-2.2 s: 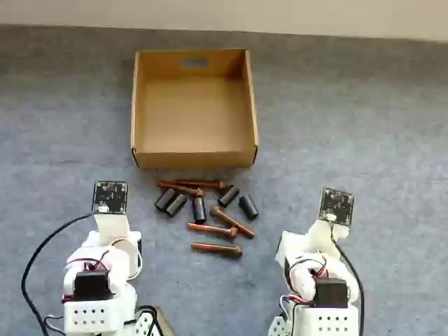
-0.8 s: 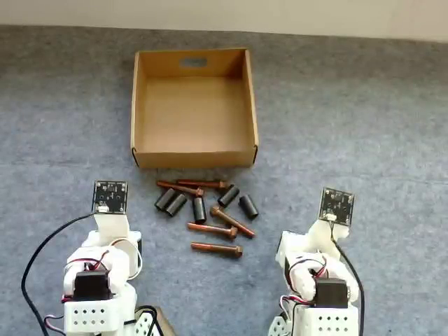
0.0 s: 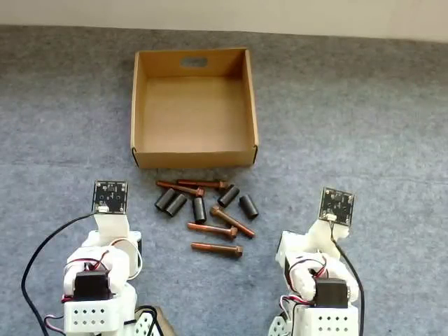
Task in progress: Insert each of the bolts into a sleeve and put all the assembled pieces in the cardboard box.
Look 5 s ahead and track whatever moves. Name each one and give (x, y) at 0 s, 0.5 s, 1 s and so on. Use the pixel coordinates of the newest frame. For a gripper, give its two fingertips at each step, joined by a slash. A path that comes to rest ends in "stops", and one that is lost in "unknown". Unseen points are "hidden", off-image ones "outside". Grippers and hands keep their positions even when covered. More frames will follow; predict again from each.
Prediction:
right gripper: (298, 259)/(305, 260) (298, 259)/(305, 260) (298, 259)/(305, 260) (298, 259)/(305, 260) (298, 259)/(305, 260) (292, 260)/(302, 261) (280, 251)/(293, 250) (266, 240)/(283, 235) (252, 229)/(272, 221) (246, 221)/(266, 213) (241, 213)/(260, 204)

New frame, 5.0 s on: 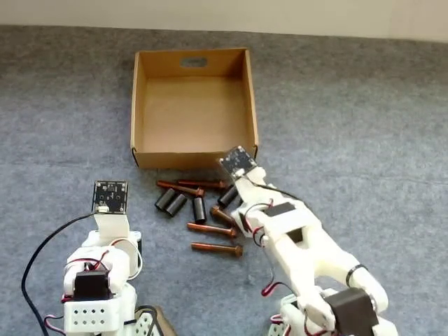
black sleeve: hidden (262, 227) (268, 246) hidden hidden hidden hidden hidden hidden hidden (283, 188)
left gripper: (122, 258)/(129, 258) (122, 258)/(129, 258) (122, 258)/(129, 258) (122, 258)/(129, 258) (122, 258)/(129, 258) (122, 258)/(129, 258) (122, 258)/(129, 258) (122, 258)/(129, 258) (125, 258)/(132, 258) (125, 241)/(133, 242) (112, 197)/(126, 198)
right gripper: (241, 213)/(260, 204) (257, 230)/(270, 225) (263, 250)/(276, 245) (267, 253)/(279, 248) (271, 252)/(283, 247) (273, 251)/(286, 246) (273, 251)/(286, 246) (273, 251)/(286, 246) (273, 249)/(286, 245) (274, 236)/(287, 233) (275, 205)/(289, 201)

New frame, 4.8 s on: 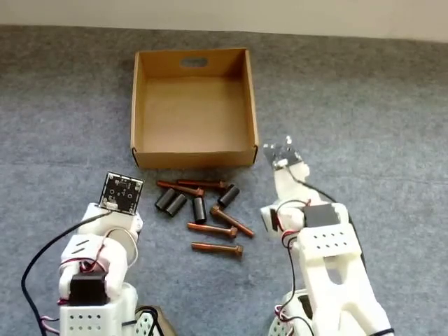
copper bolt: (217, 249) (217, 249) (217, 249) (217, 249) (217, 249) (217, 249) (217, 249) (194, 262) (180, 266) (171, 267) hidden
copper bolt: (213, 230) (213, 230) (213, 230) (213, 230) hidden (213, 230) (213, 232) (204, 232) (198, 232) (195, 232) (195, 232)
left gripper: (119, 216)/(129, 218) (113, 182)/(132, 184) (154, 209)/(174, 220) (185, 238)/(200, 256) (189, 240)/(201, 261) (193, 237)/(205, 258) (204, 235)/(214, 256) (188, 245)/(192, 268) (175, 247)/(178, 272) (169, 249)/(172, 274) (182, 252)/(186, 274)
right gripper: (274, 220)/(288, 217) (276, 189)/(292, 185) (277, 189)/(293, 187) (274, 194)/(291, 193) stops

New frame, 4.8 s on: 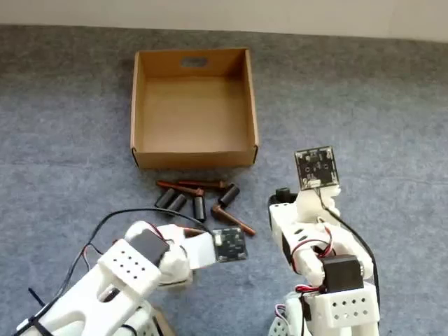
black sleeve: (283, 197) (283, 197) (283, 197) (282, 198) (282, 200) (282, 200) (283, 199) (285, 196) (279, 195) (271, 193) (260, 187)
copper bolt: hidden hidden hidden hidden (172, 262) hidden hidden (167, 158) (169, 149) (179, 143) (214, 158)
left gripper: (181, 251)/(186, 275) (183, 254)/(188, 272) (184, 260)/(188, 270) (178, 257)/(182, 269) (176, 254)/(181, 269) (179, 252)/(184, 268) (176, 228)/(181, 236) (166, 162)/(177, 165) (166, 140)/(180, 142) (175, 133)/(191, 136) (208, 148)/(224, 152)
right gripper: (274, 196)/(291, 195) (274, 196)/(291, 195) (274, 196)/(291, 195) (273, 198)/(291, 196) (273, 199)/(290, 197) (273, 199)/(290, 197) (274, 198)/(291, 196) (275, 195)/(293, 192) (269, 193)/(287, 190) (261, 191)/(278, 187) (251, 184)/(268, 180)

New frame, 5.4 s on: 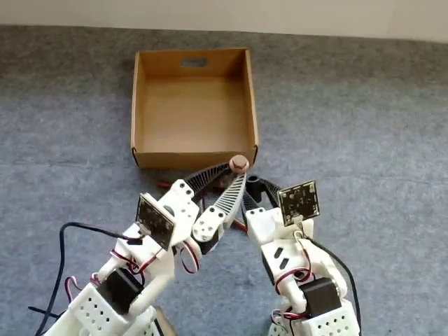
black sleeve: (254, 188) (254, 188) (256, 167) (256, 157) (255, 160) hidden hidden hidden hidden hidden hidden
copper bolt: (236, 176) (236, 176) (230, 156) (235, 138) (252, 130) (257, 132) (257, 132) (257, 137) (256, 149) (253, 155) (255, 159)
left gripper: (230, 166)/(245, 172) (230, 166)/(245, 172) (220, 146)/(237, 151) (225, 127)/(243, 132) (246, 118)/(262, 124) (253, 120)/(267, 126) (253, 120)/(267, 126) (252, 125)/(267, 130) (251, 138)/(266, 144) (248, 144)/(263, 150) (235, 151)/(253, 159)
right gripper: (245, 185)/(261, 180) (245, 185)/(261, 180) (245, 162)/(265, 160) (245, 152)/(266, 150) stops

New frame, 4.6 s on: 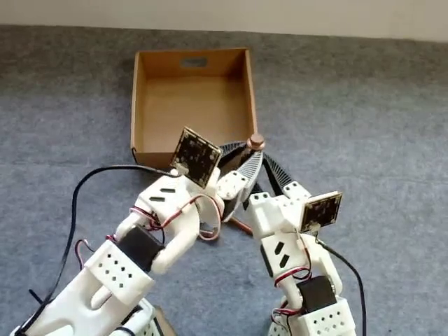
black sleeve: hidden (258, 161) (263, 161) (271, 160) (256, 135) (225, 93) hidden hidden hidden hidden hidden
copper bolt: (253, 156) (256, 160) (262, 161) (270, 161) (256, 137) (225, 97) (226, 125) (225, 134) (228, 133) (231, 132) (233, 131)
left gripper: (247, 144)/(262, 151) (232, 153)/(250, 161) (198, 169)/(216, 176) (153, 191)/(166, 195) (135, 202)/(147, 205) stops
right gripper: (246, 155)/(265, 153) (247, 154)/(268, 153) (252, 153)/(274, 151) (259, 152)/(283, 149) (245, 129)/(267, 126) (218, 93)/(233, 89) (219, 122)/(232, 118) (217, 132)/(234, 127) (217, 125)/(235, 121) (217, 119)/(237, 114) (216, 113)/(238, 108)

